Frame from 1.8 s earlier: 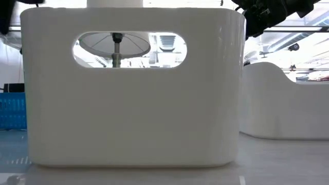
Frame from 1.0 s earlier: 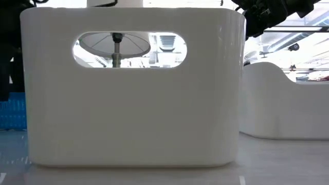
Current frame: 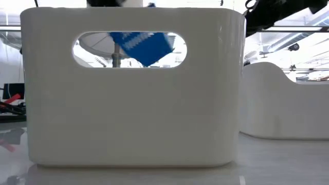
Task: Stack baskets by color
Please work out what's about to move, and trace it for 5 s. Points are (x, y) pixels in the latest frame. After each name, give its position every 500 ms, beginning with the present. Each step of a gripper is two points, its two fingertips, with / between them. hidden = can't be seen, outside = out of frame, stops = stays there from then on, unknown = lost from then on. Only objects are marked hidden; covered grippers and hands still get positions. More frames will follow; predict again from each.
blue plastic basket: (142, 40) (174, 65) hidden hidden hidden hidden hidden hidden hidden hidden hidden
left gripper: (138, 25)/(141, 23) (168, 60)/(170, 57) (167, 77)/(170, 75) (167, 94)/(171, 92) (168, 99)/(171, 97) (168, 99)/(172, 97) (164, 100)/(175, 97) (162, 100)/(175, 97) (157, 96)/(170, 93) (160, 76)/(169, 74) (166, 53)/(169, 50)
right gripper: (226, 44)/(223, 37) (222, 35)/(220, 29) (223, 35)/(220, 29) (223, 35)/(221, 29) (224, 35)/(222, 29) (224, 35)/(222, 29) (224, 35)/(222, 29) (224, 35)/(222, 29) (224, 35)/(222, 29) (227, 41)/(225, 35) (231, 48)/(228, 42)

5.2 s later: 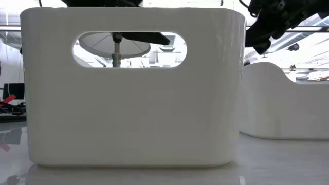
white basket with handle slots: (290, 104) (290, 104) (290, 104) (290, 104) (290, 104) (289, 103) (289, 100) (293, 68) (294, 32) (287, 13) (286, 68)
left gripper: (168, 44)/(170, 41) (160, 43)/(163, 40) (160, 42)/(163, 39) (159, 44)/(162, 41) (157, 49)/(160, 45) (156, 51)/(160, 47) (160, 44)/(163, 41) (162, 41)/(164, 37) (164, 36)/(166, 31) (170, 22)/(172, 16) (173, 22)/(175, 16)
right gripper: (232, 51)/(229, 45) (241, 62)/(238, 55) (298, 50)/(292, 46) outside outside outside (321, 75)/(326, 72) outside outside outside (251, 51)/(257, 50)

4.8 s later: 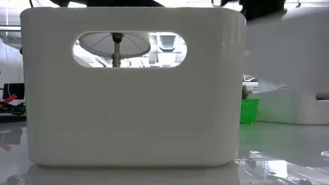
white basket with handle slots: (287, 53) (285, 90) (285, 100) (285, 100) (287, 96) (293, 78) (296, 66) (295, 65) (292, 68) (293, 81) (293, 88)
right gripper: (254, 35)/(260, 34) (247, 75)/(252, 73) (245, 72)/(256, 71) (285, 37)/(305, 26) outside outside outside outside (307, 54)/(310, 52) (315, 66)/(318, 64) (309, 62)/(313, 60)

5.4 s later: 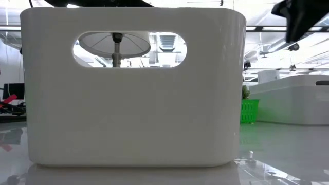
green plastic basket: (242, 111) (242, 111) (242, 111) (242, 111) (242, 111) (242, 111) (236, 100) (191, 62) (179, 54) (182, 59) (189, 69)
left gripper: (169, 23)/(171, 17) (168, 23)/(170, 17) (158, 32)/(160, 29) (155, 38)/(157, 34) (154, 38)/(157, 34) (155, 38)/(157, 34) (155, 38)/(157, 34) (175, 29)/(177, 23) (193, 24)/(193, 17) (198, 36)/(198, 29) (185, 60)/(189, 56)
right gripper: (288, 43)/(296, 41) (255, 40)/(255, 36) (236, 42)/(233, 37) (227, 40)/(225, 35) (229, 70)/(224, 66) (231, 105)/(226, 103) (229, 96)/(227, 94) (197, 56)/(195, 54) (189, 47)/(187, 45) (192, 52)/(190, 50) (198, 62)/(194, 59)

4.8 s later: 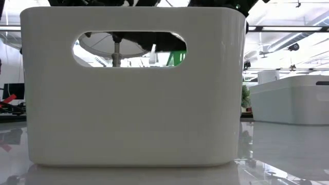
green plastic basket: (187, 66) (191, 75) (188, 42) (181, 28) (122, 26) (49, 27) hidden hidden hidden hidden hidden
left gripper: (189, 57)/(193, 51) (179, 66)/(184, 62) (176, 37)/(179, 34) (172, 19)/(175, 16) outside outside outside outside outside (75, 25)/(81, 20) (81, 34)/(88, 28)
right gripper: (196, 60)/(194, 57) (202, 67)/(194, 63) (202, 43)/(194, 39) (196, 25)/(190, 20) outside outside outside outside outside (207, 35)/(199, 30) (202, 34)/(195, 29)

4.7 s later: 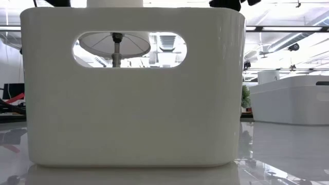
white basket with handle slots: (133, 87) (133, 87) (133, 87) (133, 87) (133, 87) (133, 87) (149, 62) (195, 41) (240, 20) (258, 41) (275, 62)
left gripper: (75, 25)/(81, 20) (85, 39)/(92, 33) (96, 54)/(103, 47) (94, 61)/(103, 53) (88, 60)/(98, 53) (87, 59)/(98, 52) (75, 55)/(84, 49) (83, 54)/(92, 48) (91, 53)/(100, 48) (94, 51)/(102, 45) (96, 48)/(104, 43)
right gripper: (207, 35)/(199, 30) (199, 34)/(192, 28) (191, 32)/(184, 26) (158, 26)/(160, 27) (111, 25)/(121, 44) (95, 39)/(104, 55) (158, 7)/(162, 9) outside outside outside outside

